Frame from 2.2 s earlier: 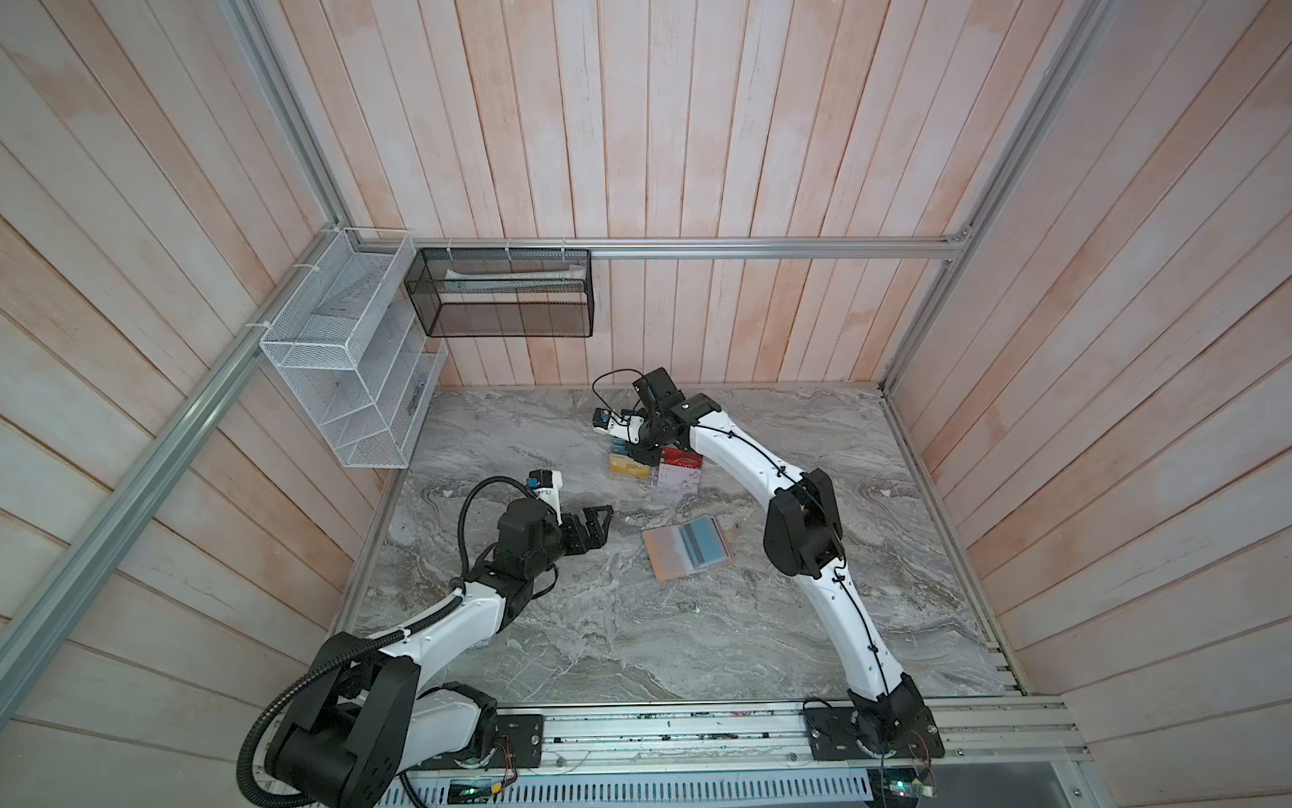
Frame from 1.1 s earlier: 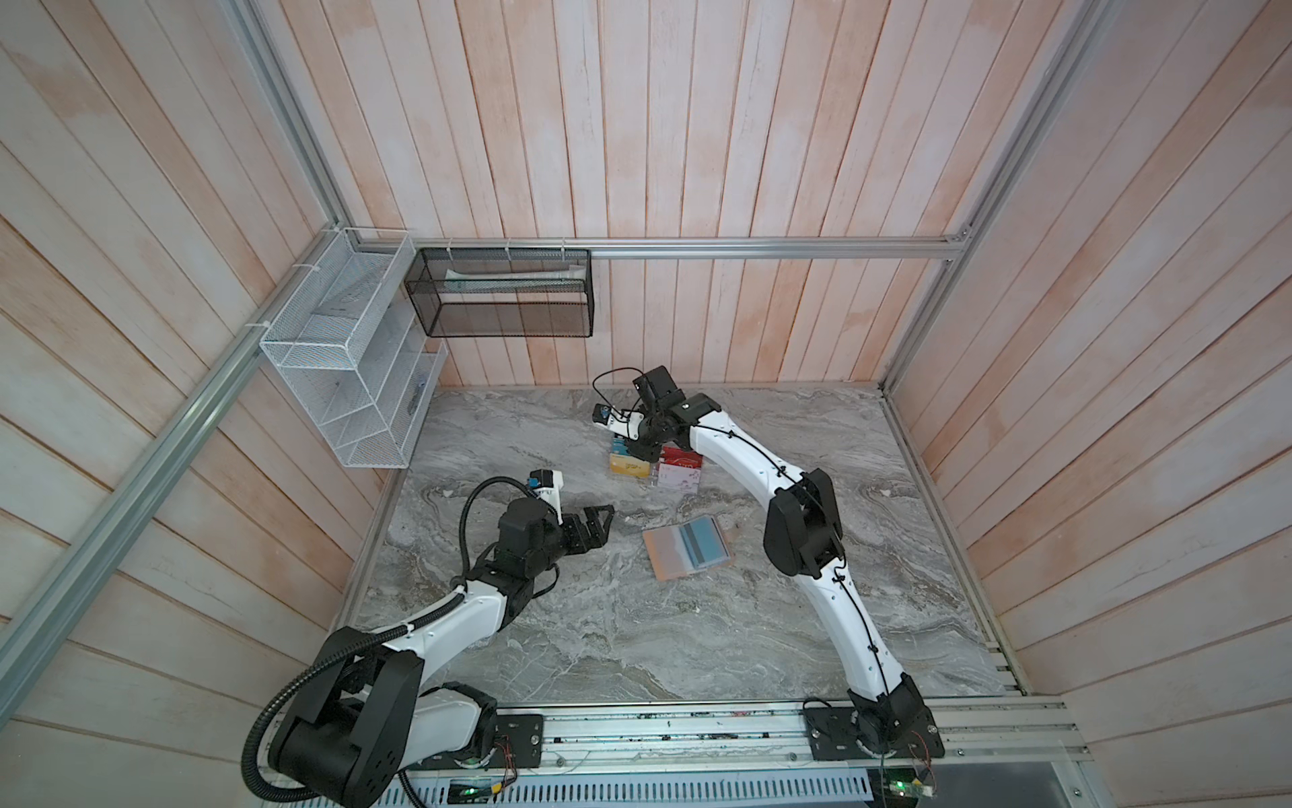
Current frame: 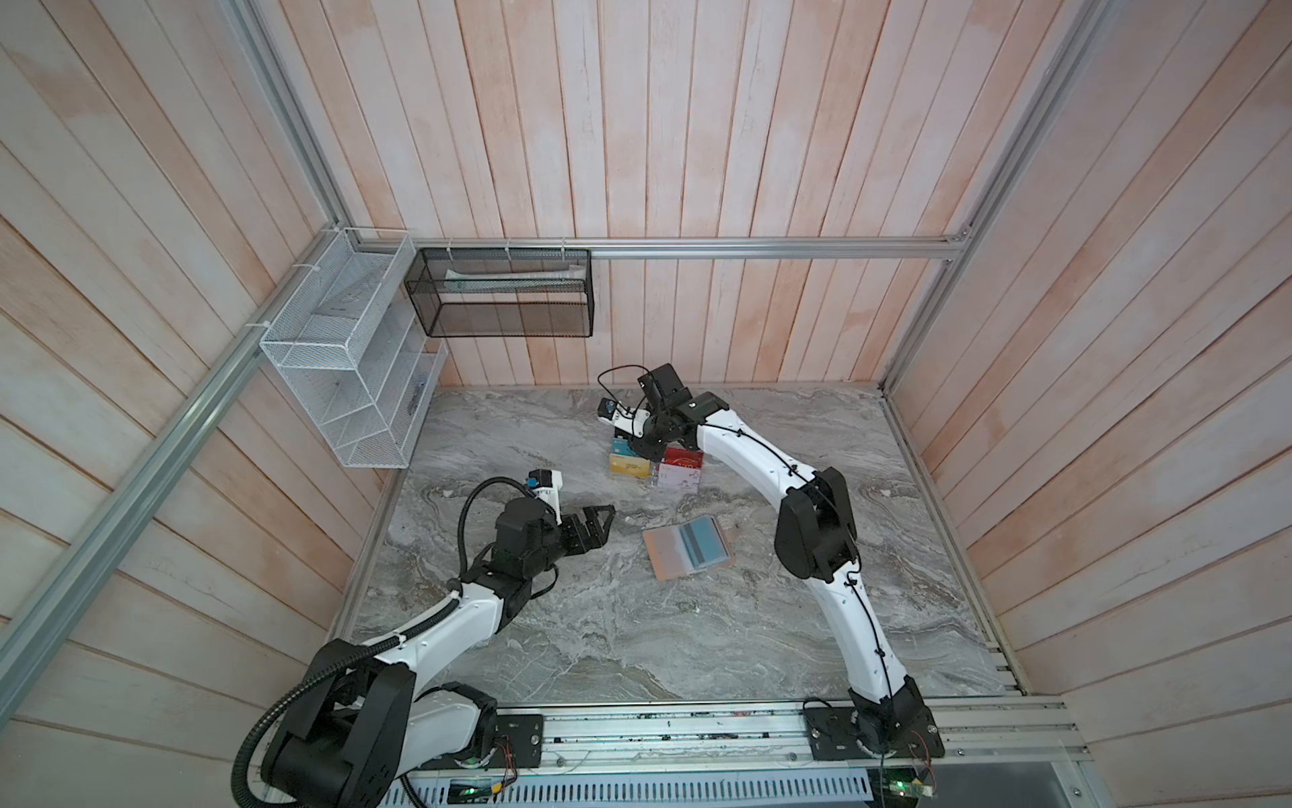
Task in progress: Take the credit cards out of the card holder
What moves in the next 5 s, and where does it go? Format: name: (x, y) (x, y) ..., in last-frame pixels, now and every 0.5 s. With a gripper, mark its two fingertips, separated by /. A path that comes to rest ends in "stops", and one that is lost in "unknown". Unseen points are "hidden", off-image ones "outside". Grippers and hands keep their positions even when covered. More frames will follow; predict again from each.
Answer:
teal credit card: (702, 541) (702, 541) (702, 541) (702, 541) (703, 541) (705, 537) (705, 537) (703, 537) (698, 537) (684, 543) (675, 549)
robot's left gripper: (577, 518)/(613, 510) (594, 524)/(635, 525) (614, 532)/(660, 540) (631, 545)/(674, 547) (644, 559)/(681, 550) (656, 559)/(688, 542) (660, 560)/(688, 540) (658, 561)/(685, 541) (652, 563)/(679, 542) (641, 563)/(667, 541) (632, 563)/(657, 540)
robot's right gripper: (628, 446)/(632, 435) (632, 449)/(651, 415) (672, 483)/(707, 452) (694, 526)/(732, 512) (689, 549)/(722, 540) (694, 555)/(726, 549) (692, 560)/(722, 553) (690, 561)/(719, 554) (683, 564)/(712, 555) (664, 562)/(690, 552) (661, 561)/(686, 552)

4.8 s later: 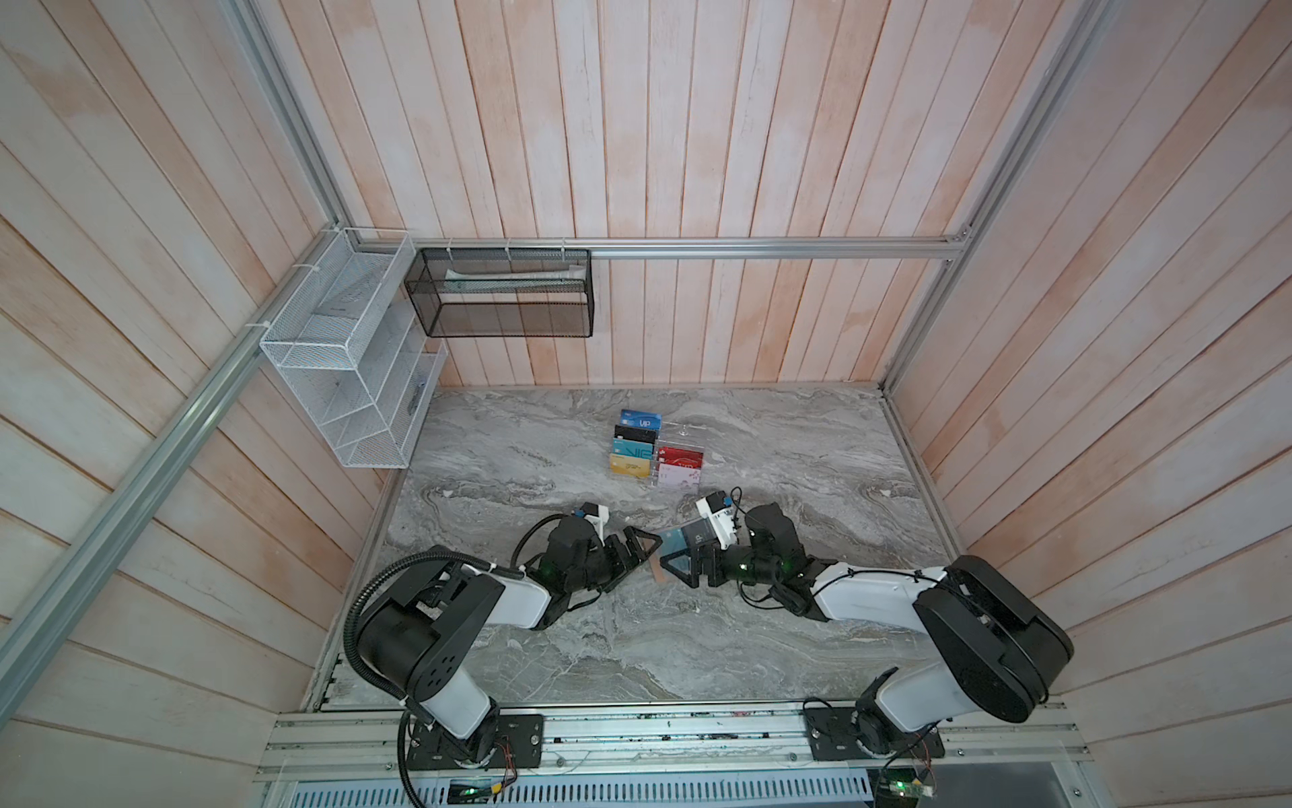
robot's left gripper: (635, 563)/(660, 541) (635, 561)/(659, 537) (661, 536)/(679, 510) (659, 548)/(676, 522) stops
robot's right gripper: (662, 561)/(688, 552) (667, 557)/(692, 549) (675, 564)/(700, 560) (672, 565)/(696, 563) (676, 560)/(701, 562) (682, 556)/(704, 563) stops

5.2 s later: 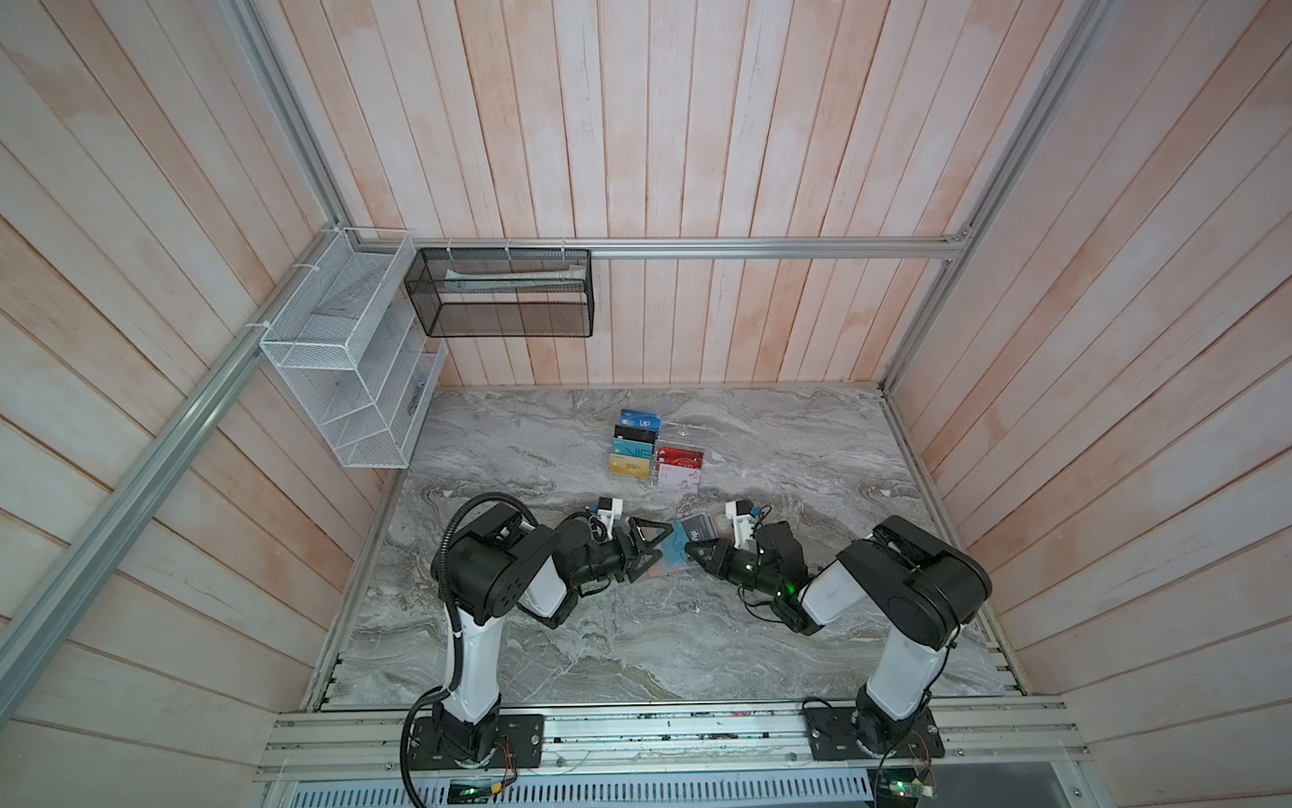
teal credit card: (676, 545) (678, 541) (680, 536) (682, 518) (689, 487) (688, 457) (666, 438) (647, 436) (635, 435) stops
robot's left gripper: (660, 554)/(671, 530) (660, 554)/(670, 531) (659, 554)/(670, 531) (658, 557)/(669, 533) (647, 563)/(667, 540) (631, 547)/(659, 530) (609, 521)/(647, 516) (600, 509)/(642, 512) (593, 503)/(634, 505) (589, 503)/(629, 502) (583, 501)/(621, 497)
robot's right gripper: (687, 547)/(688, 547) (687, 545)/(687, 546) (687, 538)/(688, 539) (693, 519)/(694, 519) (704, 490)/(705, 490) (699, 457)/(700, 457) (676, 441)/(677, 440) (647, 439)/(648, 438) stops

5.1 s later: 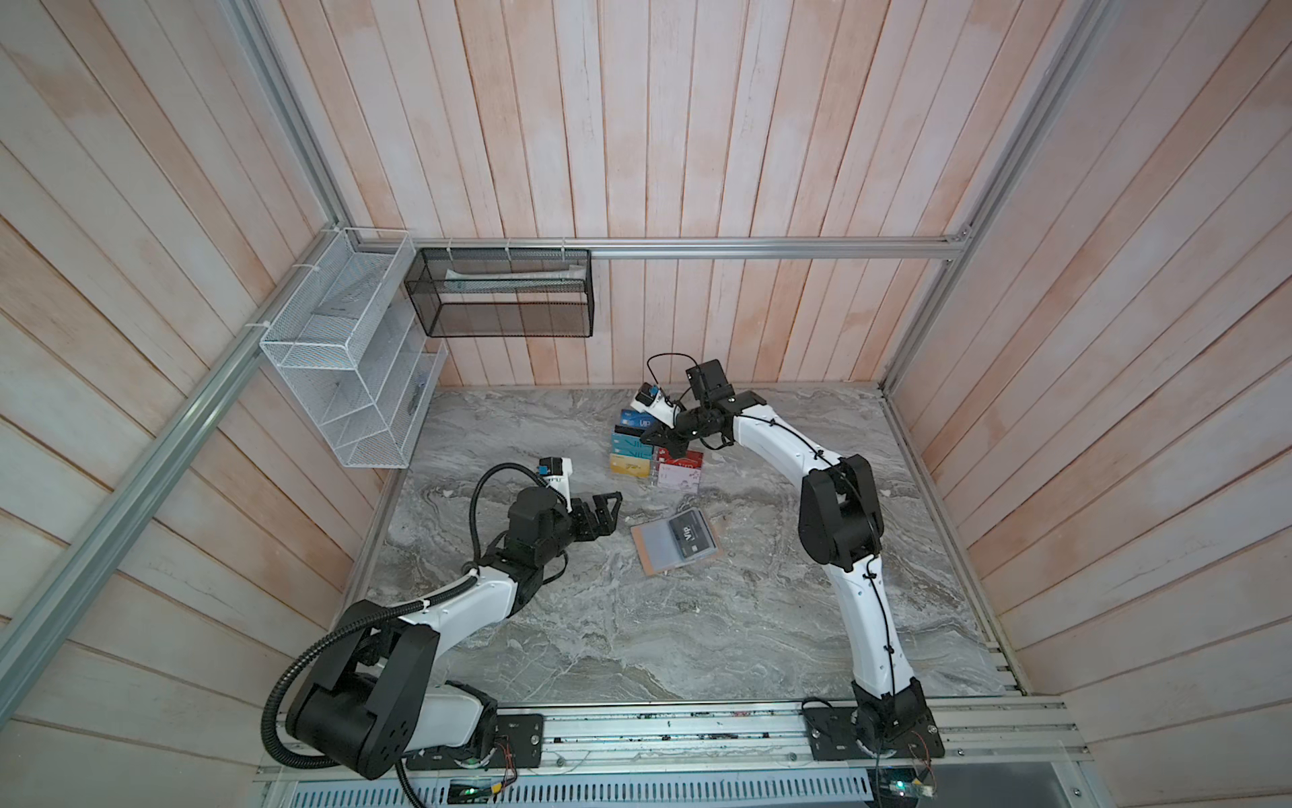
robot's left gripper: (582, 501)/(620, 497) (581, 501)/(619, 496) (582, 504)/(620, 498) (583, 505)/(620, 499) (585, 506)/(621, 500) (586, 506)/(621, 500) (586, 506)/(622, 500) (571, 506)/(605, 496) (561, 511)/(593, 497) stops
robot's right gripper: (640, 441)/(640, 440) (641, 441)/(642, 440) (639, 442)/(640, 441) (640, 442)/(640, 441) (640, 446)/(642, 442) (641, 444)/(644, 438) (644, 443)/(649, 434) (623, 466)/(635, 444) (605, 475)/(617, 453) (602, 466)/(615, 446) (612, 452)/(626, 433)

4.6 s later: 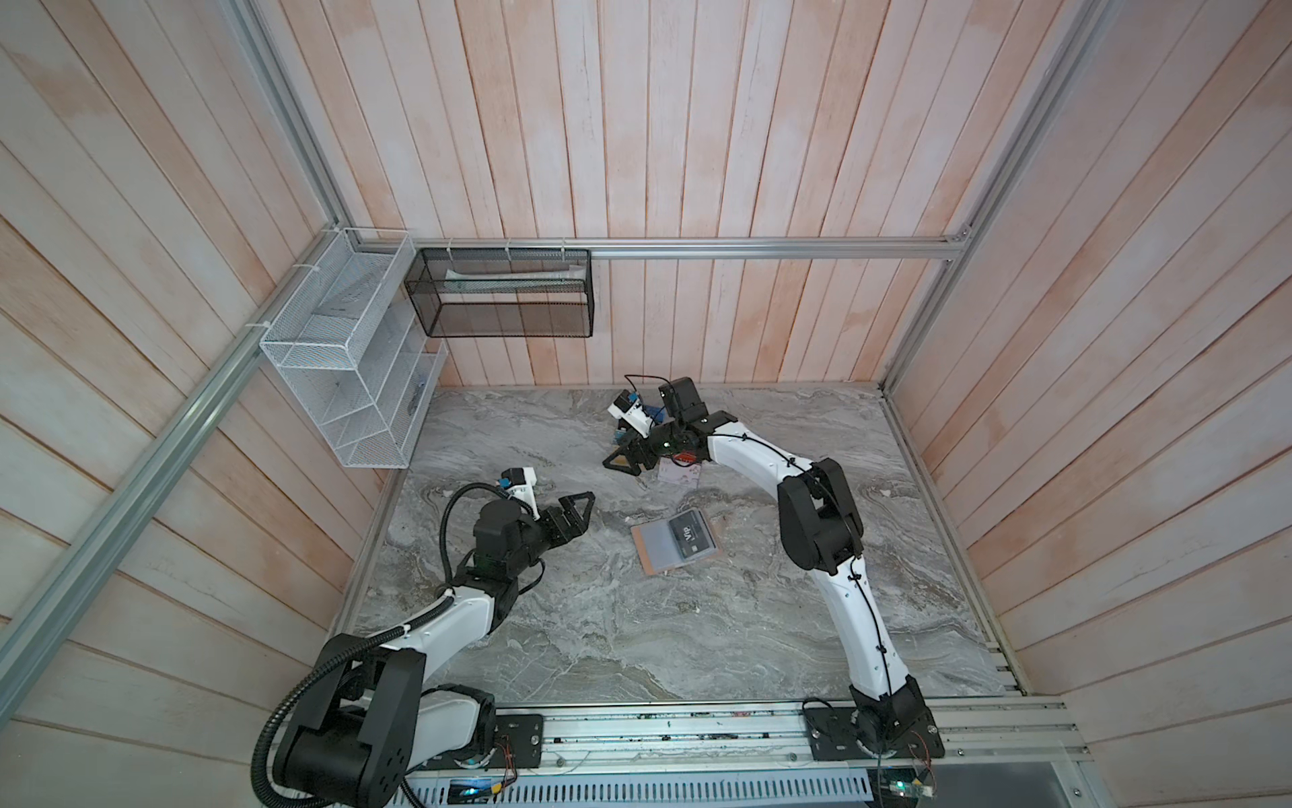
robot's left gripper: (561, 509)/(592, 496) (560, 509)/(592, 496) (562, 510)/(593, 496) (566, 508)/(595, 495) (588, 505)/(616, 492) (589, 504)/(617, 491) (588, 504)/(616, 491) (589, 504)/(618, 492) stops
robot's right gripper: (603, 464)/(617, 444) (611, 450)/(626, 431) (612, 453)/(627, 433) (636, 444)/(656, 427) (669, 463)/(693, 461) (676, 459)/(700, 458) (685, 450)/(710, 450) (689, 449)/(716, 447) (675, 453)/(708, 450) (670, 443)/(709, 442) (662, 436)/(707, 434)

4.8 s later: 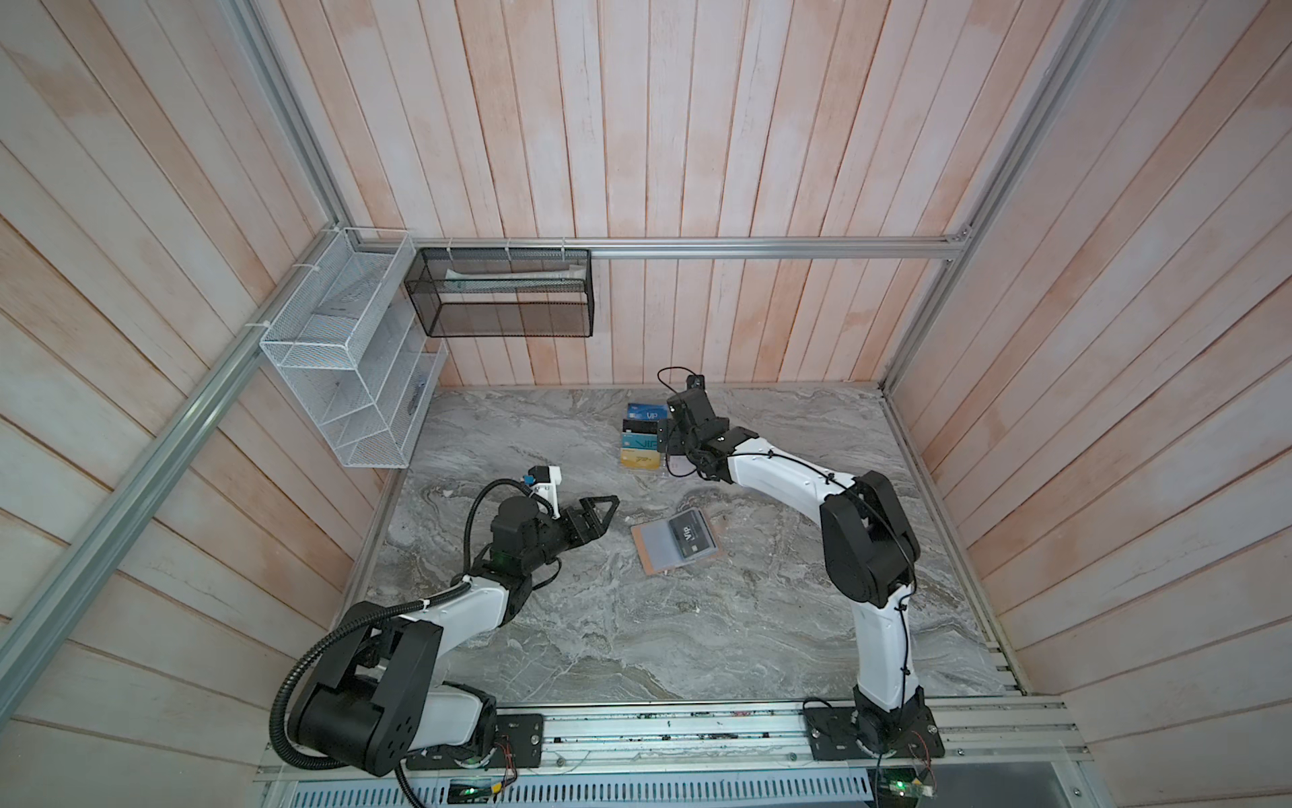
robot's right gripper: (665, 428)/(708, 428) (664, 442)/(708, 439) (664, 441)/(708, 439) (662, 442)/(706, 439) (663, 443)/(706, 441) (665, 439)/(708, 439) (668, 438)/(711, 438) (669, 437)/(712, 437) (674, 441)/(717, 442) (674, 435)/(718, 436) (686, 412)/(734, 414)

